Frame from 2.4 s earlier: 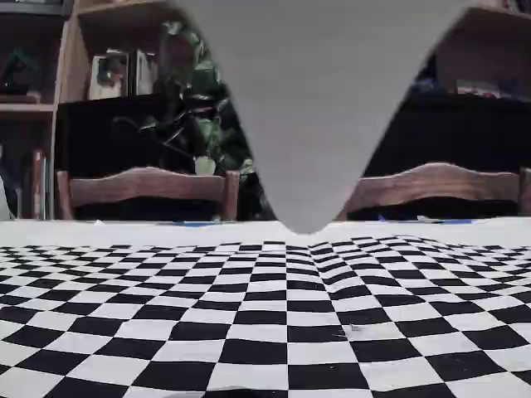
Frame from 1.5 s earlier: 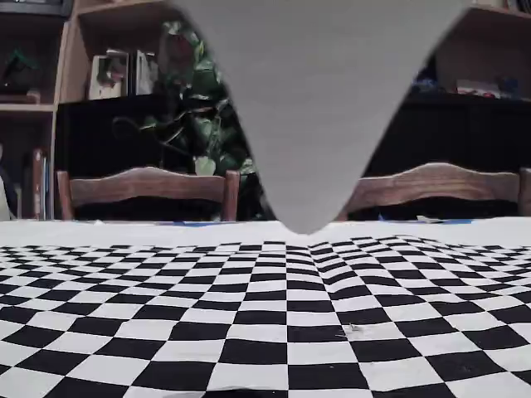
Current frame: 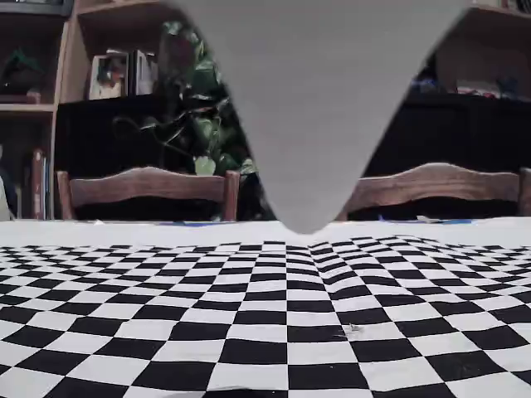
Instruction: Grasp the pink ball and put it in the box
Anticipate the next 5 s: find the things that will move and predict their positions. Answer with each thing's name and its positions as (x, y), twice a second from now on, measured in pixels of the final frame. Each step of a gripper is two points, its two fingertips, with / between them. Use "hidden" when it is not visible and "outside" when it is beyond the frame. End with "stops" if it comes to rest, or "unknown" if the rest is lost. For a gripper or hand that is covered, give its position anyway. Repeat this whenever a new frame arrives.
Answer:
white robot gripper: (303, 227)/(305, 231) (303, 227)/(305, 231) (303, 227)/(305, 231) (302, 216)/(305, 221) (302, 203)/(304, 207) (301, 192)/(304, 197) outside outside outside outside outside

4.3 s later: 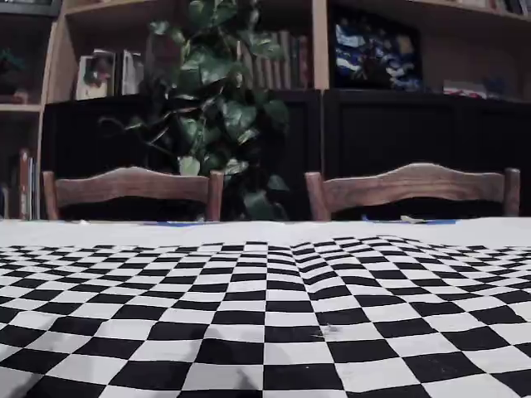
pink faceted ball: hidden hidden hidden (446, 332) (403, 334) (337, 335) (294, 336) (256, 337) (240, 337) (227, 337) (227, 337)
white robot gripper: outside outside outside outside outside outside outside outside outside (150, 104)/(333, 98) (128, 123)/(335, 126)

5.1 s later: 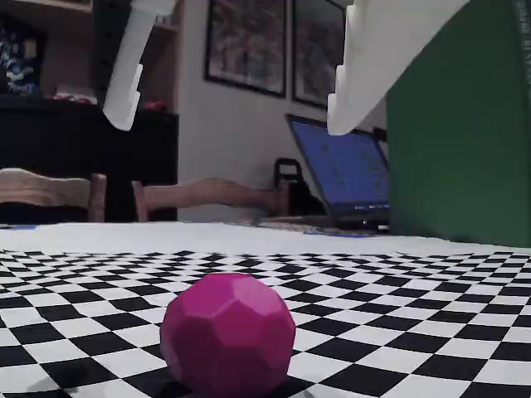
white robot gripper: (124, 127)/(335, 132) (119, 178)/(338, 188) (117, 216)/(340, 229) (114, 250)/(342, 267) (112, 284)/(345, 304) (112, 301)/(345, 321) (114, 313)/(345, 334) (116, 321)/(345, 341) (122, 312)/(342, 331) (125, 313)/(341, 331) (125, 331)/(342, 350)

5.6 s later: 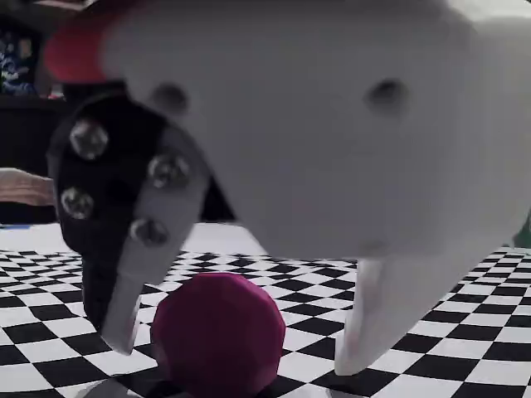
pink faceted ball: (218, 337) (240, 336) (261, 336) (278, 320) (277, 240) (276, 171) (275, 118) (274, 65) (273, 43) (273, 48) (274, 74)
white robot gripper: (124, 352)/(343, 371) (154, 357)/(344, 371) (184, 362)/(346, 371) (208, 351)/(346, 355) (211, 272)/(340, 276) (214, 204)/(335, 206) (216, 151)/(332, 152) (217, 97)/(328, 97) (218, 75)/(327, 74) (218, 78)/(326, 77) (220, 104)/(325, 103)

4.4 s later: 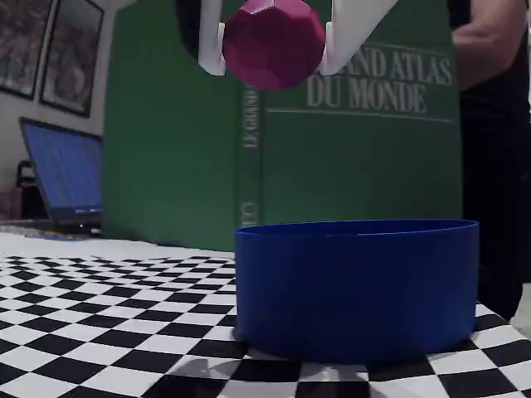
pink faceted ball: (273, 42) (274, 69) (274, 95) (275, 121) (275, 144) (275, 158) (275, 164) (275, 171) hidden hidden hidden
white robot gripper: (218, 73)/(326, 72) (219, 99)/(325, 98) (221, 125)/(325, 123) (222, 149)/(324, 147) (225, 171)/(322, 169) (226, 184)/(322, 181) (227, 191)/(322, 188) (227, 198)/(322, 195) (202, 179)/(321, 185) (160, 143)/(318, 165) (157, 104)/(314, 132)

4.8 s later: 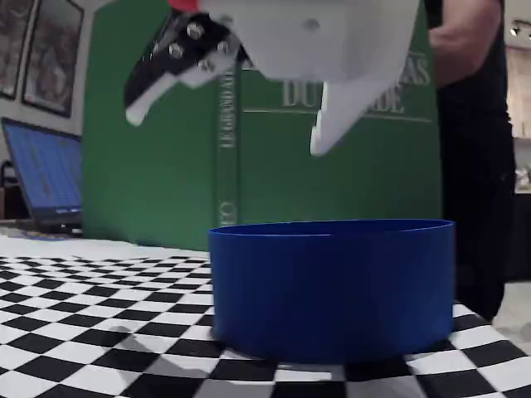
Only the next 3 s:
white robot gripper: (134, 121)/(317, 153) (191, 79)/(310, 100) (248, 36)/(303, 48) (295, 23)/(298, 26) (300, 125)/(303, 128) (305, 226)/(308, 231) (305, 227)/(308, 231)

